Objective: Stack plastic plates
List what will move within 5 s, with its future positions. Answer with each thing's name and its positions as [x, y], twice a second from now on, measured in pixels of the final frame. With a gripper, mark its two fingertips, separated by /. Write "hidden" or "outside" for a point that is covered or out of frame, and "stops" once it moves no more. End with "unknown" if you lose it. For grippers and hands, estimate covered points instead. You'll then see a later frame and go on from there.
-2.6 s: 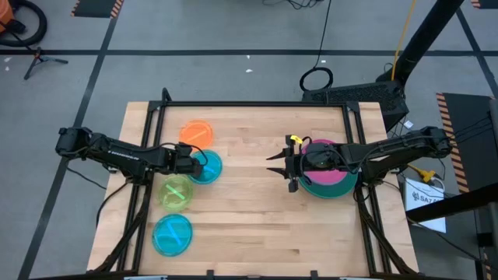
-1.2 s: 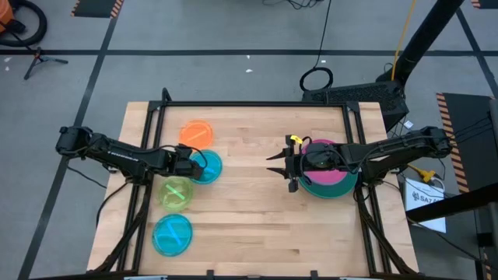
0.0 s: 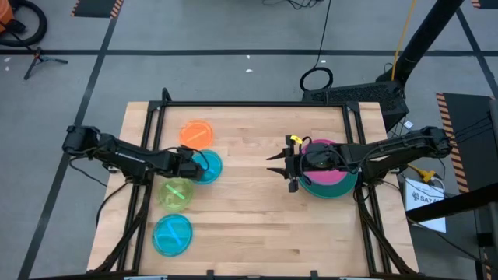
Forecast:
translucent blue plate: [204, 166] [204, 166] [205, 167] [207, 167] [207, 168] [208, 168] [211, 167] [215, 165] [216, 165] [221, 168] [223, 169]
robot's left gripper: [185, 161]/[194, 166] [187, 161]/[196, 166] [188, 162]/[194, 165] [189, 163]/[193, 165] [191, 163]/[192, 163] [192, 161]/[192, 161] [199, 157]/[199, 157] [202, 155]/[202, 155] [202, 154]/[202, 154] [208, 158]/[208, 158] [213, 157]/[213, 157]
robot's right gripper: [267, 168]/[266, 160] [267, 167]/[267, 159] [267, 167]/[267, 159] [267, 167]/[267, 159] [267, 167]/[267, 159] [267, 167]/[267, 159] [265, 163]/[265, 155] [251, 158]/[252, 153] [236, 161]/[237, 155] stops

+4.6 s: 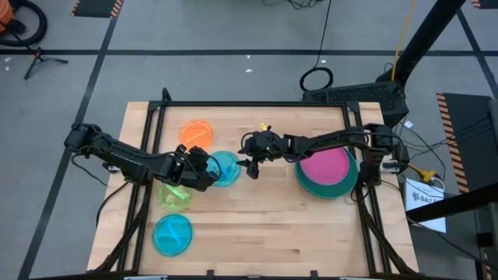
translucent blue plate: [222, 169] [224, 169] [226, 169] [228, 169] [228, 169] [234, 170] [252, 170] [279, 164] [305, 158] [322, 157] [323, 162]
robot's left gripper: [208, 158]/[208, 158] [214, 157]/[214, 157] [214, 157]/[214, 157] [214, 157]/[214, 158] [213, 156]/[216, 159] [213, 151]/[219, 159] [212, 146]/[218, 155] stops
robot's right gripper: [235, 162]/[237, 153] [235, 160]/[238, 151] [236, 157]/[237, 153] [237, 155]/[237, 155] [237, 156]/[237, 155] [238, 157]/[238, 157] [261, 155]/[261, 155] [312, 143]/[312, 143] [328, 144]/[328, 144] [331, 139]/[332, 137] [324, 137]/[329, 133]

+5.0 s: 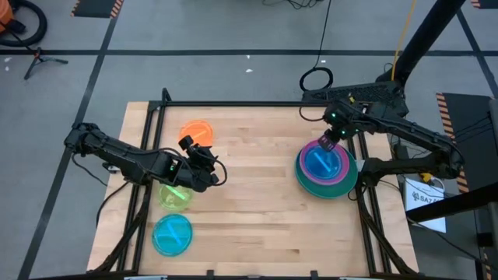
translucent orange plate: [196, 135] [196, 135] [196, 135] [196, 135] [196, 135] [196, 135] [196, 135] [196, 135] [197, 136] [202, 139] [219, 147]
robot's left gripper: [212, 147]/[218, 156] [207, 148]/[213, 156] [208, 149]/[212, 158] [213, 145]/[214, 155] [208, 143]/[210, 152] [204, 148]/[205, 156] [204, 147]/[205, 156] [202, 149]/[203, 157] [201, 148]/[203, 155] [204, 154]/[204, 154] [217, 160]/[217, 160]
robot's right gripper: [324, 137]/[329, 133] [292, 139]/[294, 135] [276, 160]/[276, 154] [279, 170]/[278, 163] [280, 171]/[280, 165] [280, 170]/[280, 163] [280, 168]/[280, 161] [280, 168]/[280, 161] [280, 168]/[280, 161] [280, 168]/[280, 161] [280, 163]/[280, 157]

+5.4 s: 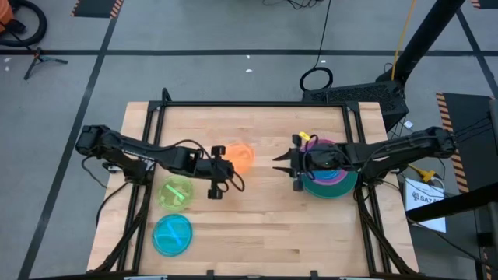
translucent orange plate: [237, 158] [239, 165] [241, 172] [244, 175] [246, 173] [246, 173] [247, 172] [251, 166] [264, 156] [302, 154] [321, 161]
robot's left gripper: [232, 174]/[232, 174] [232, 185]/[232, 185] [233, 192]/[233, 193] [235, 190]/[235, 190] [239, 188]/[239, 188] [238, 189]/[238, 189] [238, 189]/[238, 189] [239, 183]/[238, 189] [234, 169]/[234, 177] [229, 174]/[229, 182] [228, 178]/[228, 186]
robot's right gripper: [273, 168]/[273, 161] [258, 181]/[257, 172] [250, 188]/[248, 178] [252, 189]/[249, 179] [252, 189]/[250, 179] [252, 188]/[250, 179] [252, 185]/[252, 183] [251, 184]/[251, 184] [263, 168]/[263, 167] [303, 160]/[303, 160] [311, 164]/[311, 164]

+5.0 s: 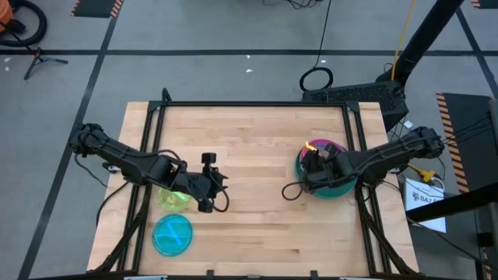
translucent lime green plate: [175, 193] [175, 193] [175, 193] [175, 193] [175, 193] [175, 193] [175, 193] [176, 192] [177, 192] [183, 194] [188, 196]
robot's left gripper: [228, 178]/[228, 186] [227, 181]/[227, 189] [221, 179]/[221, 187] [209, 178]/[210, 186] [187, 179]/[190, 184] [184, 184]/[187, 189] [182, 186]/[185, 191] [179, 187]/[183, 192] [183, 188]/[187, 193] [190, 189]/[194, 194] [197, 190]/[198, 197]
robot's right gripper: [311, 164]/[311, 164] [309, 169]/[313, 163] [294, 164]/[298, 157] [275, 166]/[277, 157] stops

